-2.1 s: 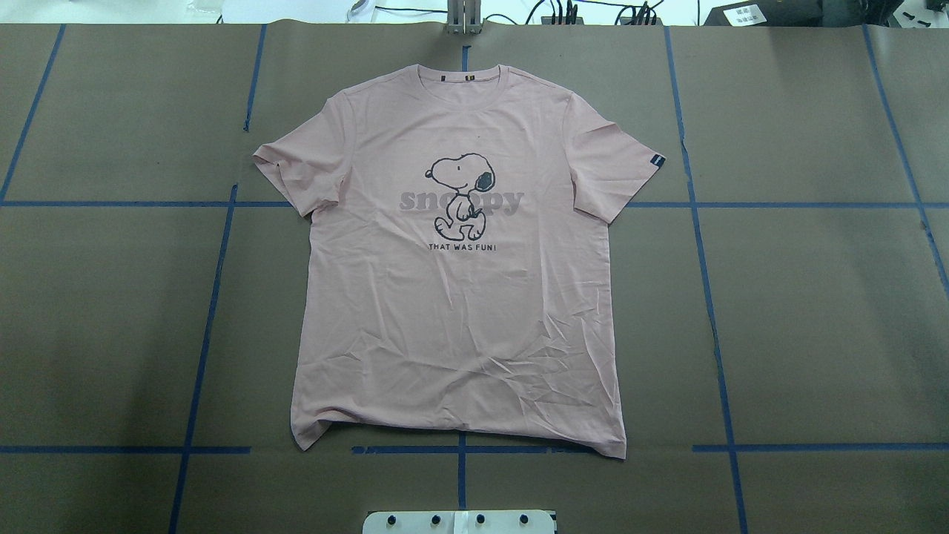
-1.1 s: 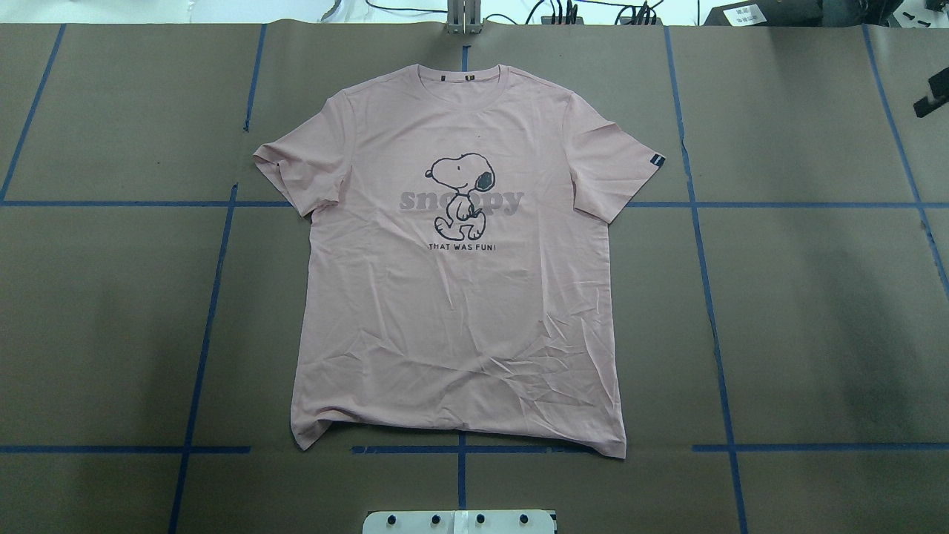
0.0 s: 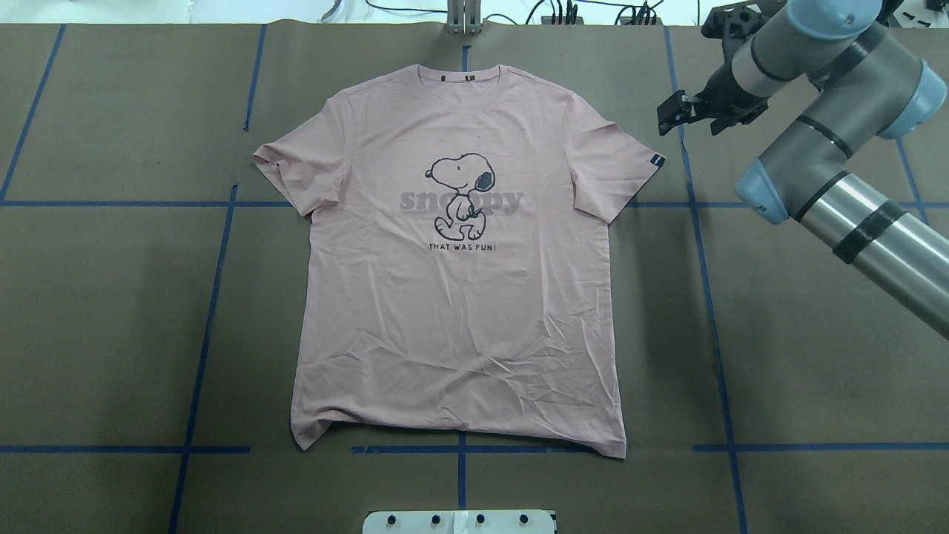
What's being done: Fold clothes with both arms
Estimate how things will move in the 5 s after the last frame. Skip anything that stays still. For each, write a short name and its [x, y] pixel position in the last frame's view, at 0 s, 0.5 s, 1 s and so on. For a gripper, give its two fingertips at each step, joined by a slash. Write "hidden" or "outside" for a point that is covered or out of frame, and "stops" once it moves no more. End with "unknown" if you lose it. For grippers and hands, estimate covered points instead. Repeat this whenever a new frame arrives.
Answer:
robot's left gripper: outside outside outside outside outside outside outside outside outside [38, 115]/[83, 128] [192, 134]/[242, 129]
robot's right gripper: [661, 133]/[709, 132] [640, 150]/[687, 147] [638, 157]/[685, 153] [639, 164]/[683, 160] [642, 164]/[673, 161] [655, 156]/[658, 155] [618, 133]/[619, 133] [542, 137]/[543, 137] [522, 140]/[536, 137] [503, 143]/[551, 139] [577, 142]/[634, 146]

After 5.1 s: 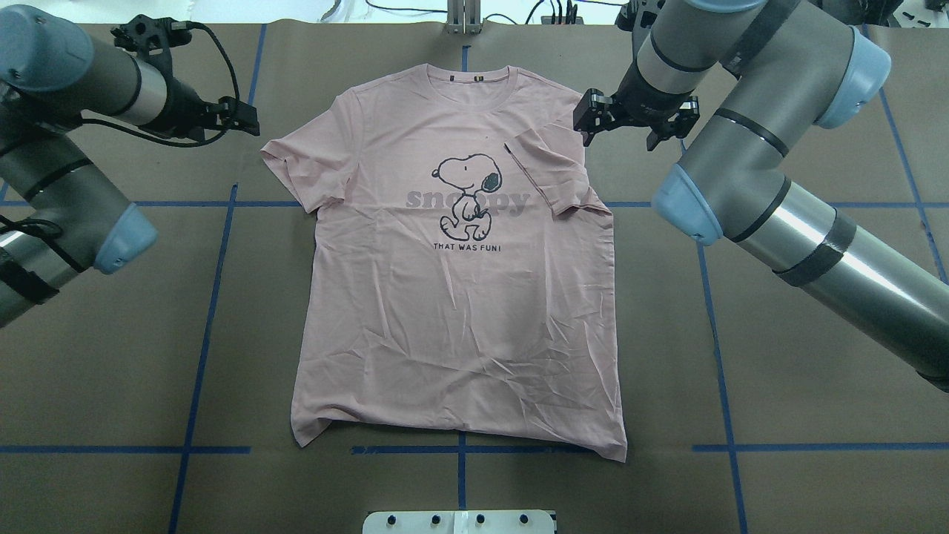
robot's left gripper: [207, 136]/[257, 131] [241, 148]/[288, 146] [253, 152]/[290, 151] [272, 151]/[278, 151] [310, 131]/[310, 131] [396, 112]/[396, 112] [408, 111]/[429, 105] [355, 146]/[405, 131] [265, 207]/[321, 195] [246, 236]/[303, 226] [250, 236]/[306, 226]
robot's right gripper: [586, 143]/[644, 146] [596, 144]/[654, 148] [594, 144]/[653, 148] [593, 147]/[651, 150] [592, 153]/[650, 156] [590, 162]/[647, 164] [589, 165]/[646, 167] [587, 182]/[644, 186] [591, 269]/[645, 281] [587, 381]/[646, 391] [579, 424]/[636, 430]

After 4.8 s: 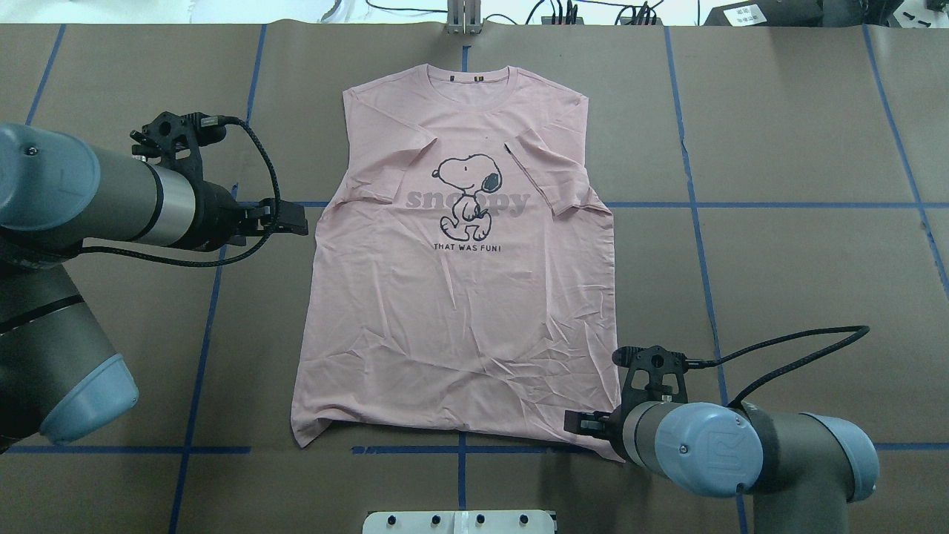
robot's left gripper: [248, 236]/[305, 227] [254, 233]/[311, 224] [255, 232]/[312, 223] [258, 233]/[314, 224] [266, 247]/[322, 237] [267, 320]/[324, 299] [286, 402]/[337, 376] [279, 414]/[330, 388] [280, 423]/[328, 400] [283, 423]/[329, 401] [305, 414]/[316, 408]
robot's right gripper: [580, 419]/[638, 426] [580, 425]/[635, 431] [596, 427]/[614, 429] [607, 428]/[607, 428] [606, 419]/[606, 419] stops

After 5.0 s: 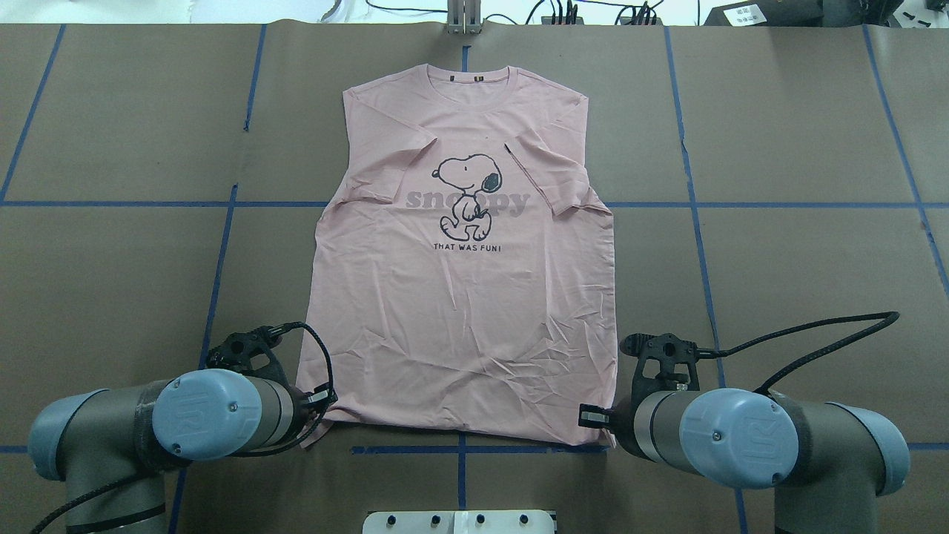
pink Snoopy T-shirt: [463, 263] [463, 263] [463, 263] [463, 263] [463, 263] [463, 263] [462, 272] [461, 292] [461, 338] [456, 303] [455, 259]
robot's left gripper: [303, 415]/[318, 407] [309, 411]/[310, 411] [285, 423]/[326, 404] [276, 428]/[331, 402] [282, 427]/[326, 406] [303, 418]/[310, 414] [312, 415]/[313, 415] [308, 442]/[309, 441] [310, 512]/[312, 511] [306, 450]/[307, 450] [285, 315]/[286, 314]
robot's right gripper: [603, 417]/[603, 417] [603, 417]/[603, 417] [603, 418]/[603, 418] [603, 418]/[603, 418] [603, 418]/[603, 418] [602, 418]/[603, 418] [604, 417]/[605, 417] [623, 429]/[624, 429] [650, 471]/[651, 471] [602, 395]/[602, 395] [613, 243]/[613, 243]

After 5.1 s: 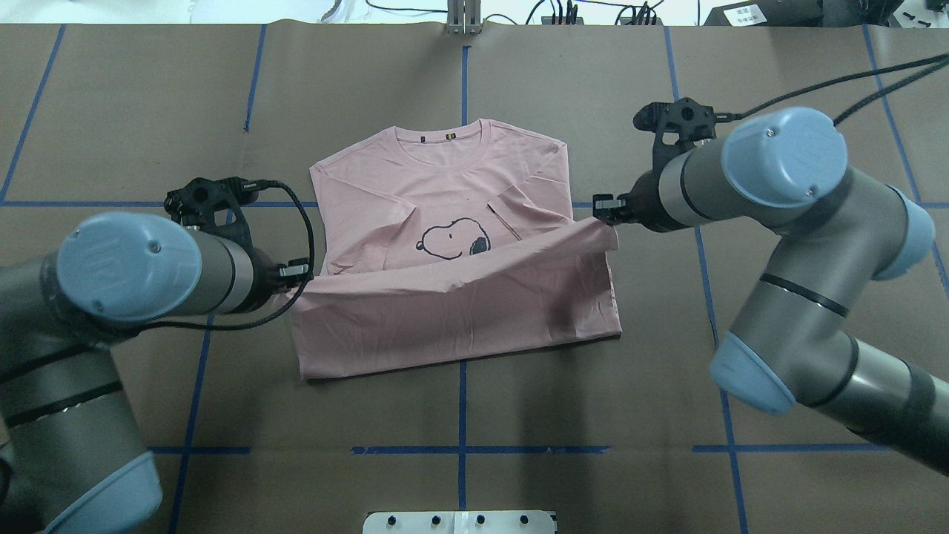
pink Snoopy T-shirt: [455, 249] [443, 226] [438, 217] stops
robot's left gripper: [285, 289]/[286, 289] [280, 177]/[281, 177] [273, 156]/[274, 156] [289, 147]/[290, 147] [293, 148]/[297, 147] [275, 154]/[312, 143] [276, 151]/[327, 135] [293, 166]/[343, 147] stops
robot's right gripper: [610, 221]/[610, 221] [584, 158]/[584, 158] [592, 123]/[592, 123] [583, 114]/[583, 114] [569, 127]/[569, 127] [558, 129]/[579, 132] [555, 155]/[605, 165] [562, 229]/[614, 238] [562, 251]/[614, 259] [563, 256]/[613, 263] [575, 269]/[591, 271]

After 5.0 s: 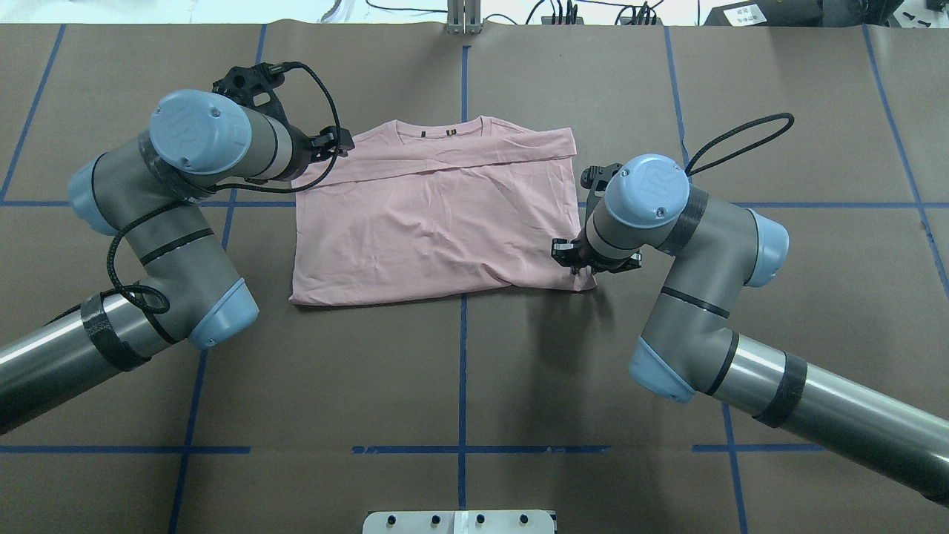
pink Snoopy T-shirt: [437, 214] [445, 219] [481, 244] [546, 309] [559, 335] stops
robot's left gripper: [293, 169]/[343, 150] [293, 169]/[343, 150] [295, 168]/[345, 149] [300, 166]/[351, 147] [319, 193]/[370, 174] [349, 319]/[398, 290] [362, 363]/[407, 330] [369, 359]/[409, 329] [375, 352]/[401, 331] [384, 341]/[394, 333] [385, 323]/[386, 322]
robot's right gripper: [574, 268]/[593, 270] [580, 271]/[581, 271] [628, 301]/[630, 301] [679, 426]/[681, 426] [654, 467]/[687, 468] [612, 379]/[673, 386] [607, 344]/[667, 353] stops

